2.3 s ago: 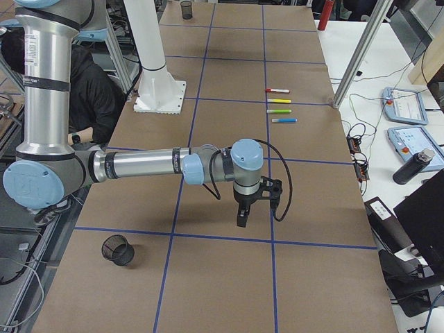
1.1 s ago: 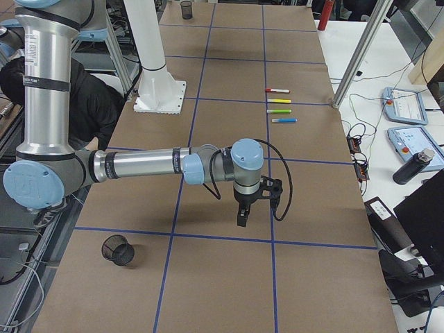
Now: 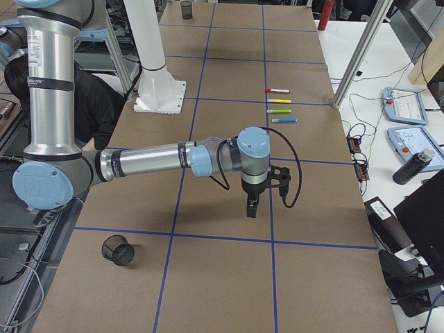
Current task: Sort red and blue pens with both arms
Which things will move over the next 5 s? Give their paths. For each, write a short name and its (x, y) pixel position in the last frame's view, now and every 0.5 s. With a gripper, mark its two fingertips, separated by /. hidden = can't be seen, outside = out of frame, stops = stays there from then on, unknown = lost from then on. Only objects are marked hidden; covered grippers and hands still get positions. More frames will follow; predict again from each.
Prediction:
robot's left gripper: outside outside/(254, 1) (263, 4)/(260, 12) (272, 17)/(269, 25) (275, 43)/(272, 51) (279, 64)/(278, 73) (272, 82)/(272, 91) (269, 88)/(268, 96) (269, 90)/(269, 96) (270, 92)/(269, 96) (271, 91)/(271, 92)
robot's right gripper: (254, 194)/(251, 216) (267, 181)/(267, 203) (267, 175)/(268, 196) (267, 165)/(269, 186) (272, 143)/(274, 162) (276, 126)/(279, 141) (281, 120)/(282, 135) stops

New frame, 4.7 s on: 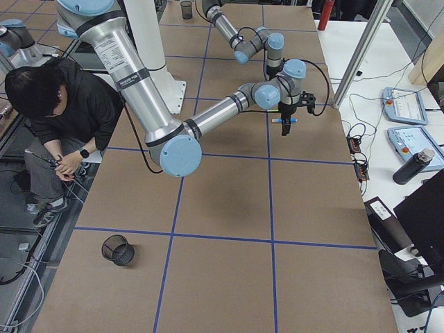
robot's left gripper: (269, 93)/(269, 95) (274, 86)/(274, 88) (282, 70)/(283, 72) (286, 57)/(287, 58) (287, 51)/(287, 53) (287, 50)/(287, 51) stops
robot's right gripper: (283, 120)/(284, 135) (283, 117)/(284, 132) (281, 109)/(282, 123) (282, 103)/(283, 116) (280, 103)/(282, 115) (281, 110)/(282, 121) (281, 115)/(282, 123) (277, 117)/(279, 124) (276, 119)/(278, 125) stops

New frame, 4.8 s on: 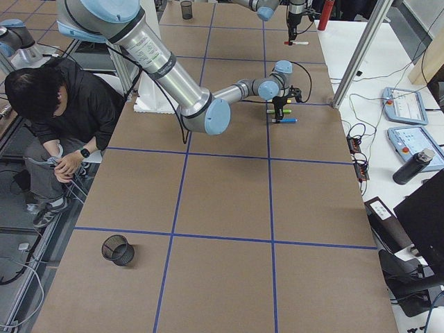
blue pen: (284, 121) (284, 121) (284, 121) (288, 119) (295, 115) (302, 112) (303, 132) (304, 160) (294, 192) (263, 213) (211, 220)
white pen with red cap: (296, 43) (296, 43) (296, 43) (296, 41) (296, 38) (296, 35) (297, 23) (297, 9) hidden hidden hidden
robot's left gripper: (288, 48)/(289, 49) (288, 48)/(289, 49) (288, 47)/(289, 49) (288, 47)/(289, 49) (288, 47)/(289, 49) (288, 44)/(289, 45) (289, 31)/(289, 32) (289, 14)/(289, 15) (286, 1)/(285, 3) outside outside
robot's right gripper: (277, 119)/(278, 123) (277, 121)/(277, 122) (276, 121)/(277, 123) (277, 119)/(278, 123) (281, 116)/(282, 118) (292, 107)/(293, 110) (295, 124)/(295, 126) (295, 161)/(297, 163) (290, 194)/(293, 197) (257, 223)/(259, 226) (200, 235)/(200, 239)

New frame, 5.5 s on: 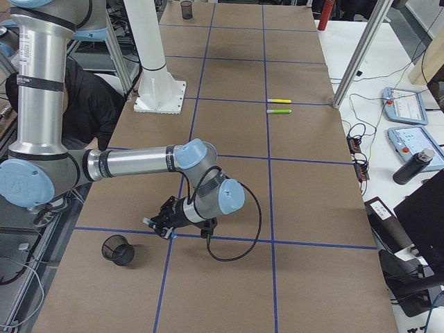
blue pen: (160, 228) (138, 230) (118, 233) (110, 235) (102, 238) (109, 243) (115, 248) stops
robot's right gripper: (156, 222)/(155, 227) (130, 219)/(128, 224) (115, 228)/(112, 232) (106, 233)/(102, 236) (99, 232)/(95, 236) (107, 233)/(101, 238) (129, 236)/(109, 257) (174, 245)/(159, 269) (222, 242)/(212, 268) (248, 231)/(239, 256) (251, 221)/(244, 246)

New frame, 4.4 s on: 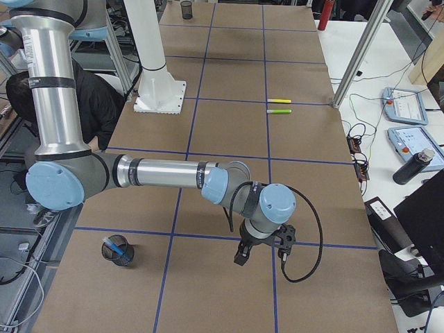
robot's left gripper: outside outside outside outside outside outside outside (179, 1)/(183, 2) outside outside outside
robot's right gripper: (245, 234)/(236, 259) (251, 222)/(243, 247) (252, 217)/(245, 242) (251, 216)/(244, 241) (251, 215)/(244, 240) (251, 214)/(245, 239) (252, 214)/(245, 239) (252, 213)/(246, 238) (254, 209)/(248, 234) (259, 200)/(255, 225) (260, 198)/(259, 223)

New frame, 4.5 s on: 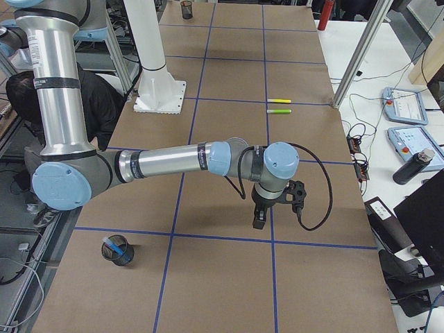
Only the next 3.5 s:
robot's left gripper: outside outside outside outside/(255, 1) stops
robot's right gripper: (259, 199)/(256, 224) (260, 199)/(259, 223) (259, 208)/(257, 233) (262, 212)/(259, 236) stops

